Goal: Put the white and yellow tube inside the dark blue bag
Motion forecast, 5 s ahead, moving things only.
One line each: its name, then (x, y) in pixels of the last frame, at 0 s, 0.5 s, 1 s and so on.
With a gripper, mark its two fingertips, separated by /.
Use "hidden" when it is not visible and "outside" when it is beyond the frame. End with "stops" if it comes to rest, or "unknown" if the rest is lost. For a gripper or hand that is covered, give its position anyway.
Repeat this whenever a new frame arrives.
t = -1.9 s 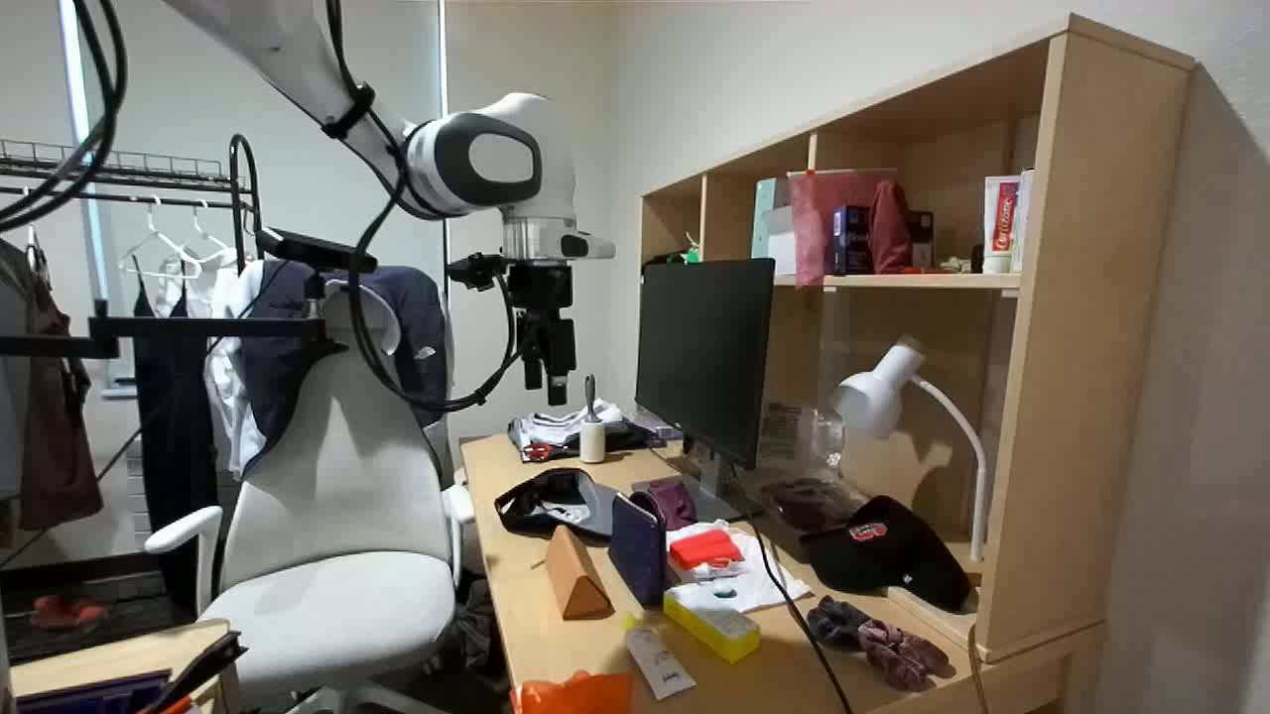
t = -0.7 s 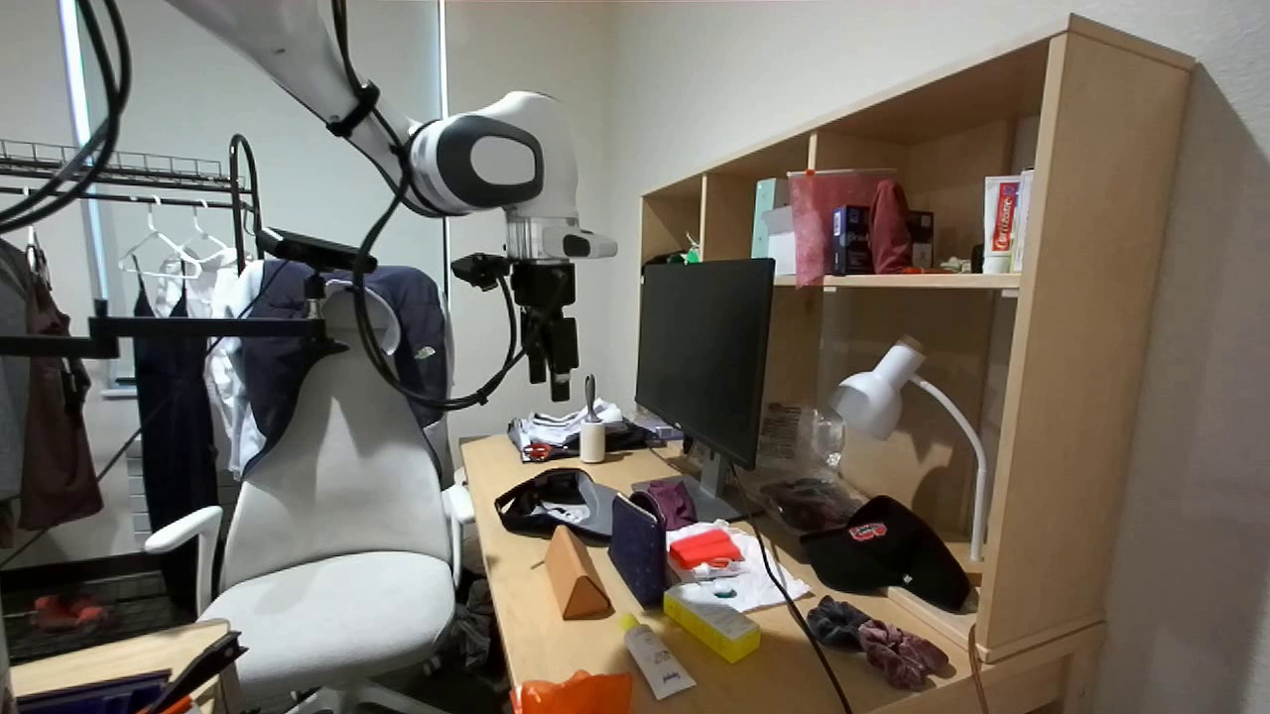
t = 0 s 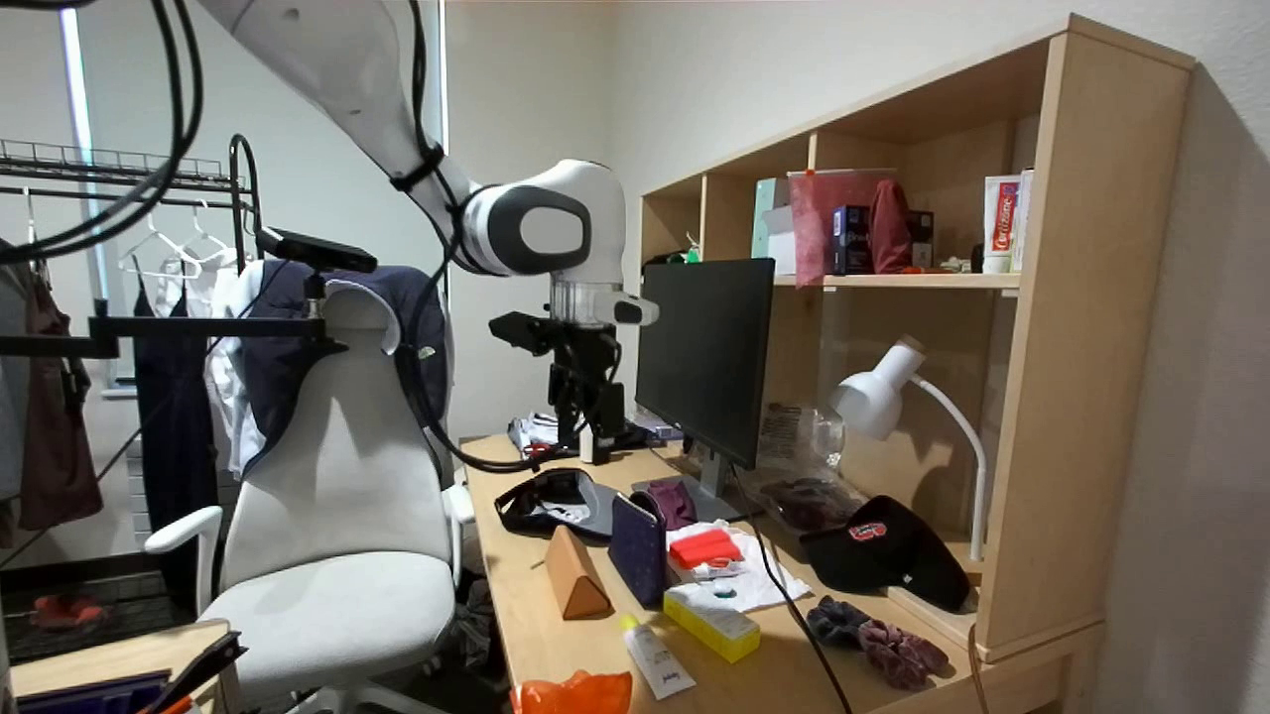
gripper: (600, 465)/(568, 444) (617, 502)/(576, 479) (620, 507)/(572, 485) (664, 551)/(606, 527) (659, 556)/(602, 532) (665, 591)/(607, 568) (684, 589)/(623, 575) (698, 587)/(636, 587) (684, 607)/(622, 607) (678, 604)/(619, 608) (676, 590)/(618, 595)

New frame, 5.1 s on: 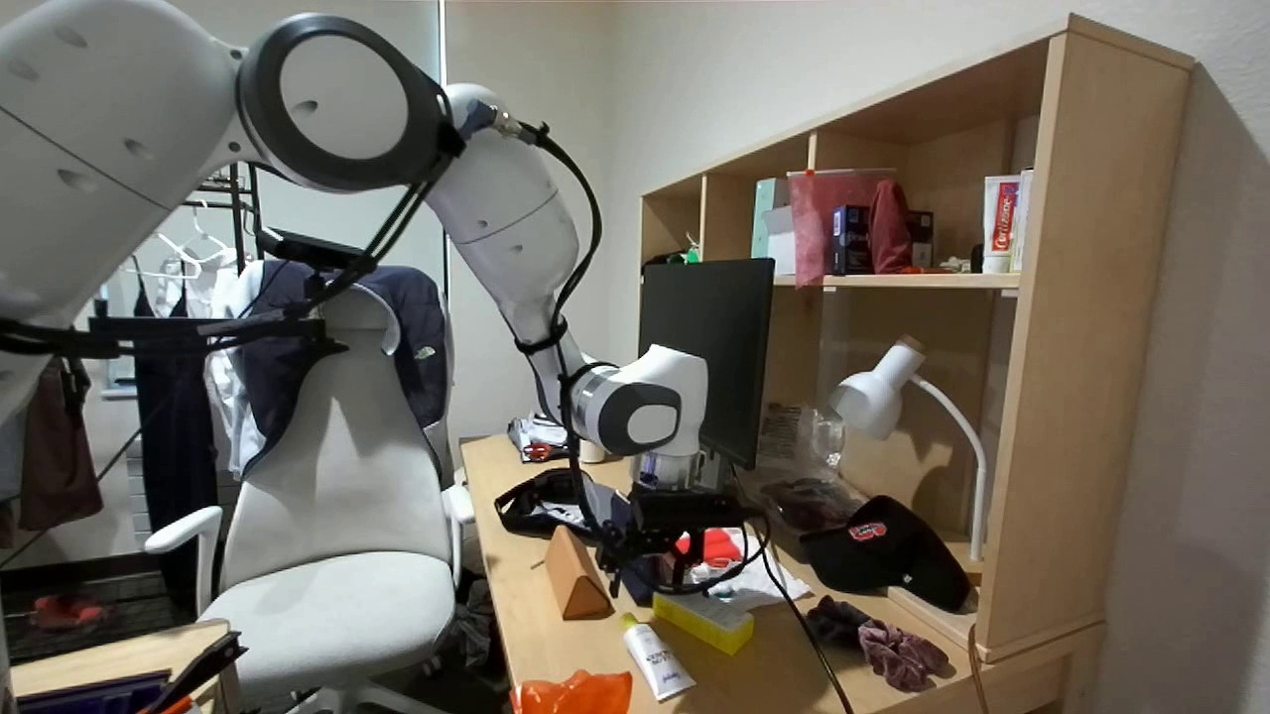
white and yellow tube: (657, 658) (657, 658) (657, 658) (657, 658) (657, 658) (657, 655) (655, 636) (655, 575) (643, 534) (643, 495) (634, 469)
gripper: (674, 590)/(616, 595) (653, 594)/(593, 595) (654, 606)/(592, 605) (649, 622)/(586, 619) (648, 630)/(595, 628) (638, 632)/(615, 632) (640, 617)/(624, 617) (646, 550)/(631, 552) (633, 507)/(618, 509) (636, 476)/(622, 478) (624, 442)/(611, 445)

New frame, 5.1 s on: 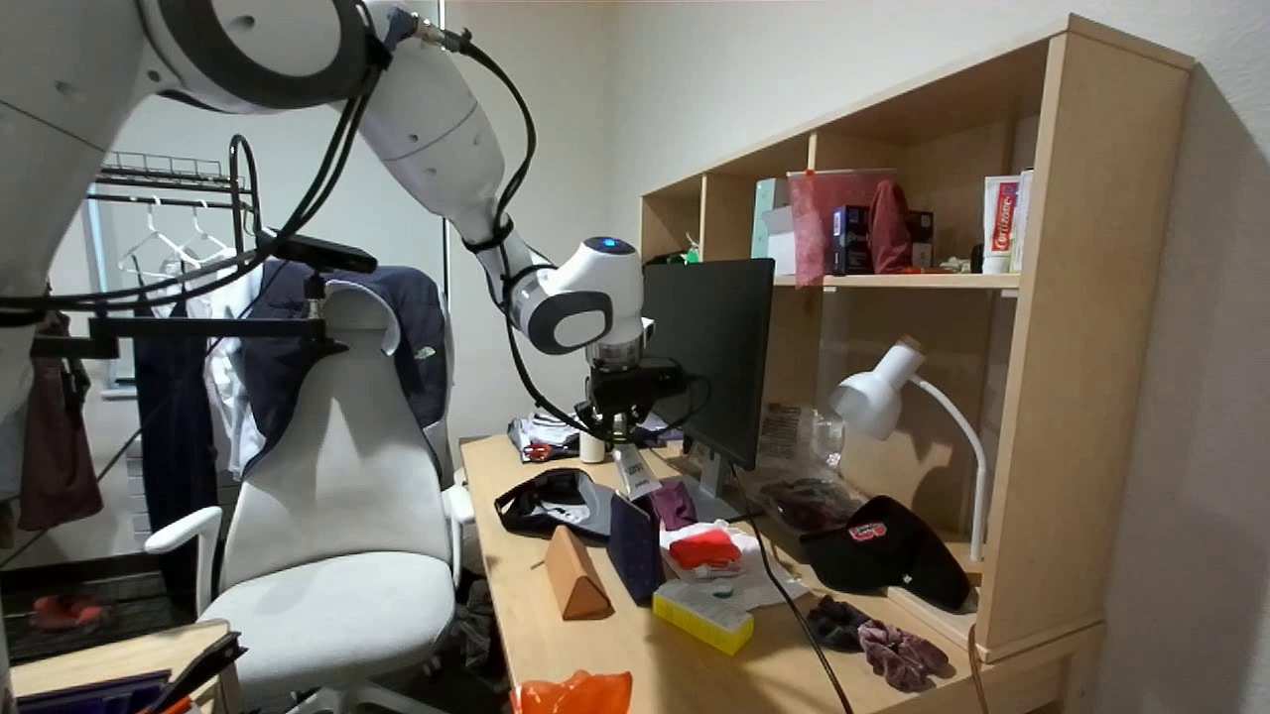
gripper: (624, 442)/(611, 446) (631, 434)/(618, 436) (637, 428)/(624, 430) (653, 429)/(640, 433) (645, 445)/(632, 449) (636, 450)/(624, 454) (634, 470)/(598, 472) (617, 480)/(562, 470) (611, 486)/(557, 460) (628, 509)/(581, 476) (624, 518)/(593, 484)

